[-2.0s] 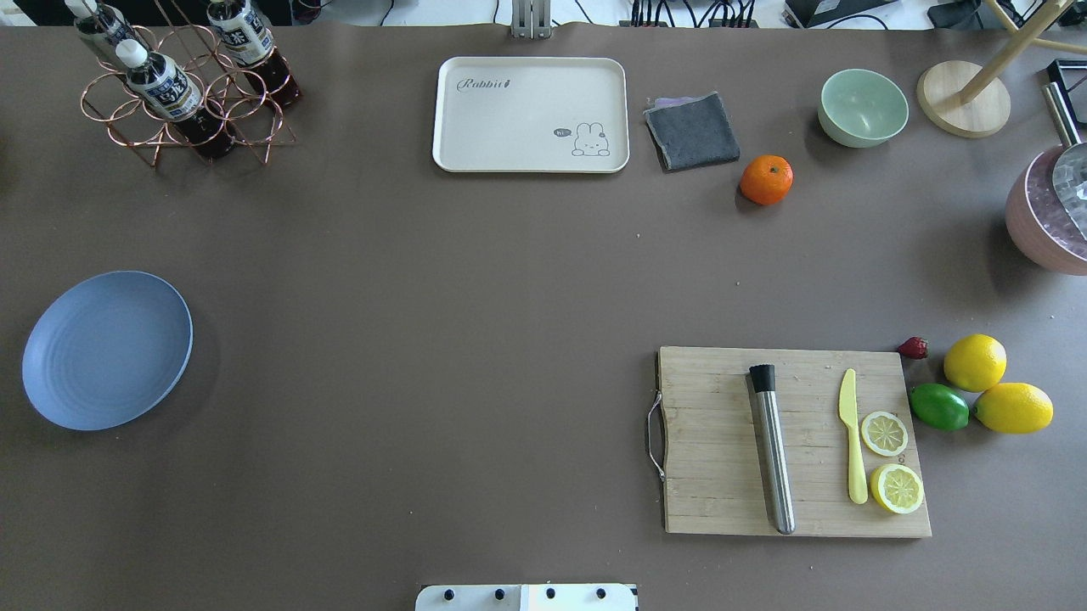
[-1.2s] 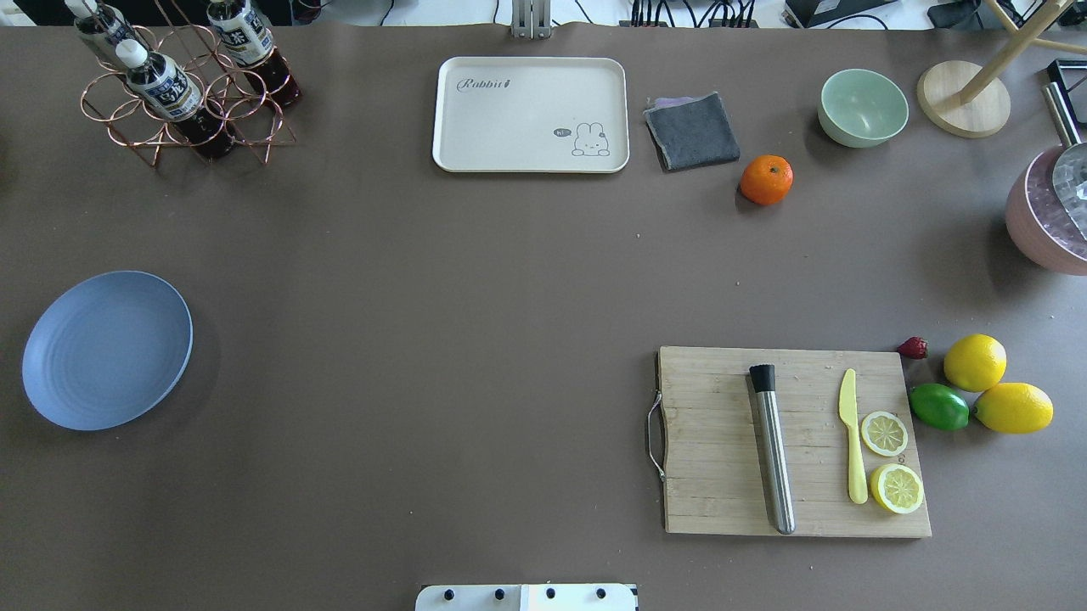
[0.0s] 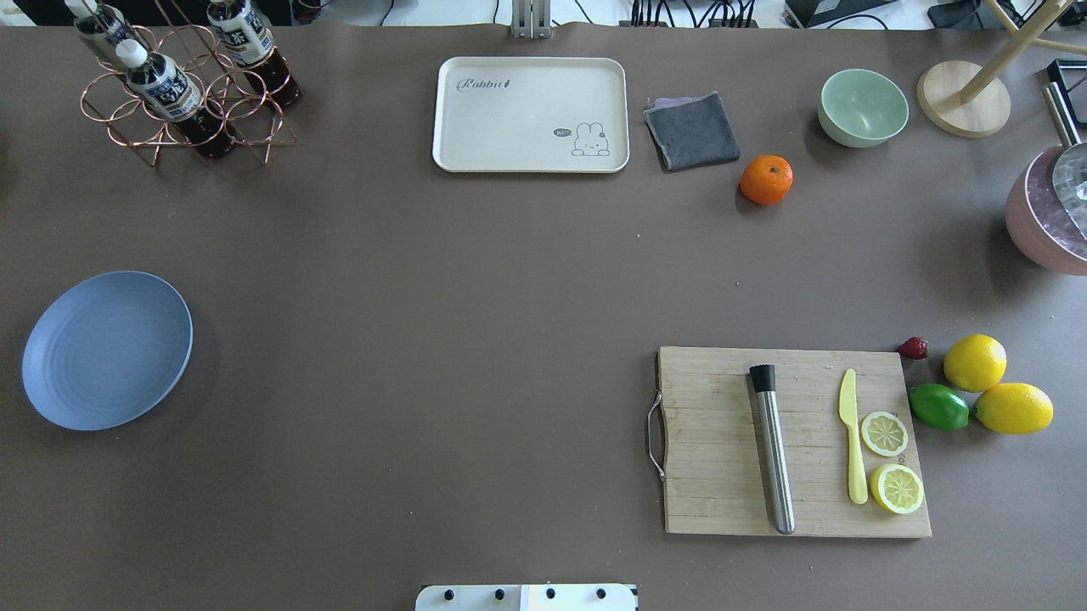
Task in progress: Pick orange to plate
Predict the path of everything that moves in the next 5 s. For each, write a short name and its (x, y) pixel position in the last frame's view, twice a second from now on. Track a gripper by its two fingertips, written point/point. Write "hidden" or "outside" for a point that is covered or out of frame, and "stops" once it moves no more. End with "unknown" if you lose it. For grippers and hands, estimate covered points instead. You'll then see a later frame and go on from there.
blue plate: (107, 350) (107, 350) (107, 350) (107, 350) (107, 350) (111, 347) (142, 317) (233, 277) (402, 246) (532, 274) (531, 285)
left gripper: outside outside outside (56, 288)/(38, 283) (69, 311)/(51, 307) (65, 320)/(59, 318) (83, 297)/(82, 294) (165, 267)/(165, 264) (333, 249)/(333, 246) (461, 271)/(461, 267) (468, 279)/(468, 275)

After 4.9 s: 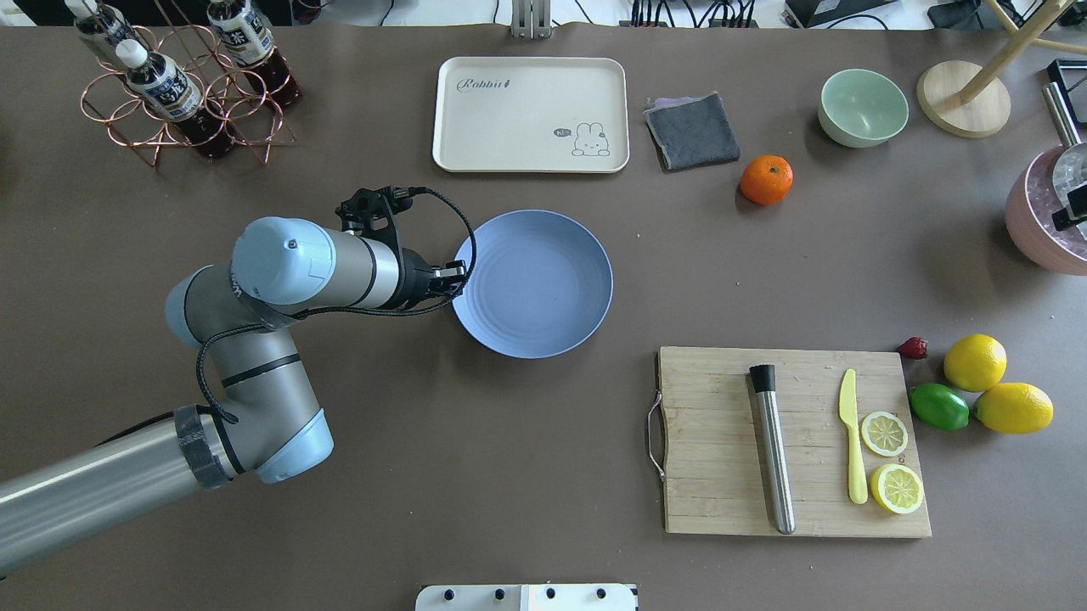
orange: (766, 180) (766, 180) (766, 180) (766, 180) (766, 180) (766, 180) (766, 180) (766, 180) (766, 180) (763, 180) (725, 176)
right gripper: (1055, 222)/(1085, 226) (1054, 222)/(1085, 226) (995, 210)/(1038, 213) (892, 188)/(951, 189) (801, 168)/(871, 167) (771, 162)/(839, 160) (755, 165)/(820, 164) (747, 172)/(810, 171) (741, 179)/(802, 177) (733, 185)/(792, 183) (695, 180)/(753, 181)

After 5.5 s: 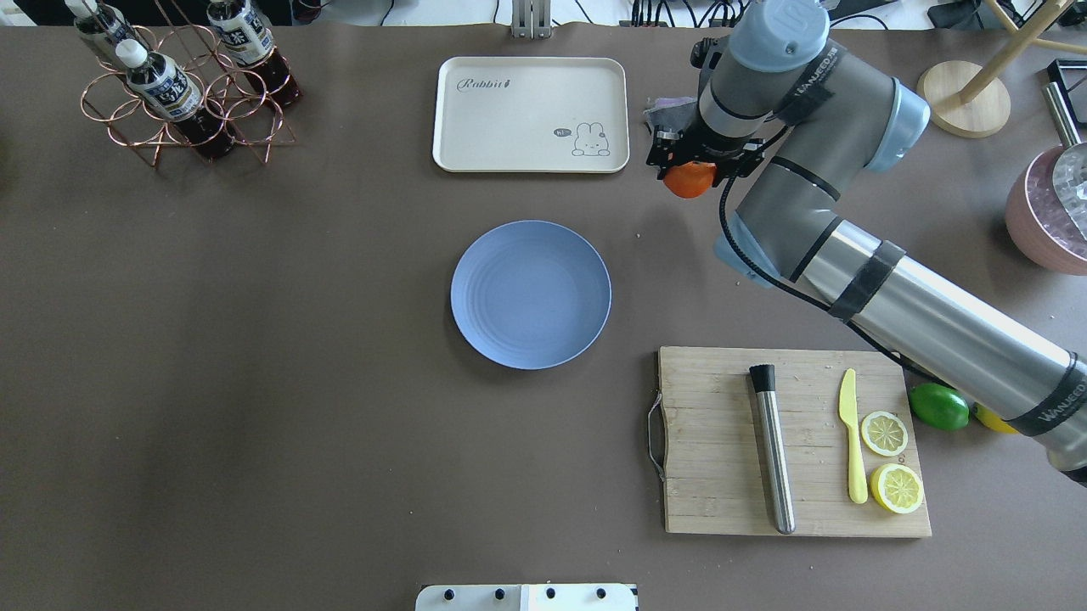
orange: (690, 173) (570, 243) (529, 285) stops
right gripper: (661, 175)/(717, 180) (542, 238)/(597, 254) (501, 278)/(556, 297) (509, 261)/(572, 280) (547, 213)/(618, 230) (823, 171)/(894, 171) (1055, 195)/(1085, 204) outside outside outside outside

